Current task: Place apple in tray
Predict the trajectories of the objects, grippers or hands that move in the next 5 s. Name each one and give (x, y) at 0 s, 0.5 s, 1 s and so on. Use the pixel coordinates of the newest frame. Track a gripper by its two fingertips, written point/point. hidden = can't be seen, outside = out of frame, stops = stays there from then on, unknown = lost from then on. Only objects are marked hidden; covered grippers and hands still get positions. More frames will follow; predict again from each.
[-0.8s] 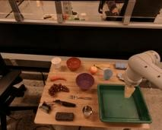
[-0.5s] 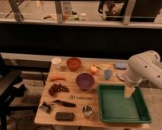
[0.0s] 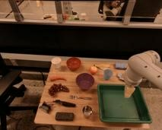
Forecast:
robot's right gripper: (126, 95)/(122, 77) (126, 95)/(122, 77) (126, 95)/(122, 77) (126, 95)/(121, 77) (122, 95)/(116, 77) (120, 95)/(113, 77) (119, 94)/(110, 77) (117, 94)/(108, 77) (114, 94)/(105, 77) (112, 93)/(103, 77) (110, 92)/(100, 77)

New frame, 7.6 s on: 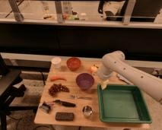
robot's right gripper: (102, 88)/(92, 74) (99, 85)/(89, 72) (99, 82)/(88, 69) (98, 79)/(88, 67) (99, 76)/(91, 64) (102, 77)/(94, 64) (101, 77)/(93, 64) (99, 75)/(90, 63) (98, 75)/(89, 63) (97, 74)/(88, 63) (97, 74)/(89, 62)

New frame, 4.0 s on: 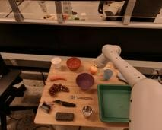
red-yellow apple: (93, 70) (93, 70) (93, 70) (93, 70) (93, 70) (92, 69) (92, 67) (95, 65) (102, 67) (111, 71) (119, 77)
robot's right gripper: (98, 75)/(89, 63) (97, 74)/(88, 63) (97, 74)/(89, 62) (96, 73)/(89, 64) (94, 73)/(88, 66) (93, 73)/(88, 67) (94, 71)/(89, 65) (98, 68)/(93, 62) (103, 70)/(99, 63) (112, 74)/(107, 67) (122, 81)/(116, 72)

